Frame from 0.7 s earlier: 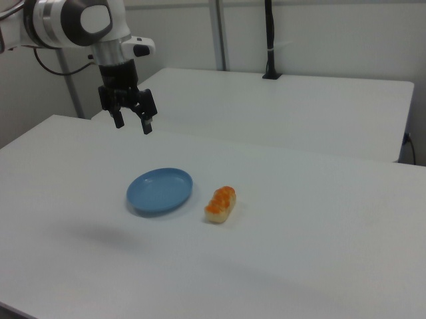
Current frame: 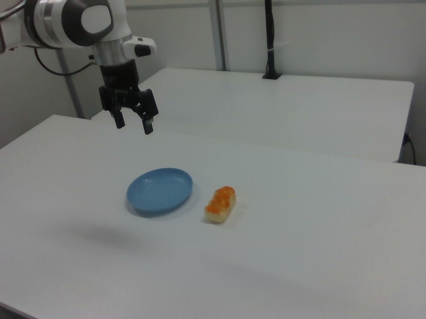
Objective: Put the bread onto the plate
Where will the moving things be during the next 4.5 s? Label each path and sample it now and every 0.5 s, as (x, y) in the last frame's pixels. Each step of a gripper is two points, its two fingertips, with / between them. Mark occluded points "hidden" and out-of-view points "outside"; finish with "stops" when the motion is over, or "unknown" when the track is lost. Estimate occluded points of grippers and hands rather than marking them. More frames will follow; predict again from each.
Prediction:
orange-topped bread roll: (220, 204) (220, 204) (220, 204) (221, 203) (223, 203) (203, 191) (182, 179) (165, 170) (167, 178) (169, 186)
gripper: (148, 133)/(123, 128) (167, 139)/(138, 135) (221, 176)/(193, 171) (236, 210)/(209, 204) (239, 209)/(214, 204) (231, 207)/(222, 205) (218, 188)/(209, 186) (160, 174)/(153, 173) (168, 184)/(155, 182) (170, 171)/(146, 167)

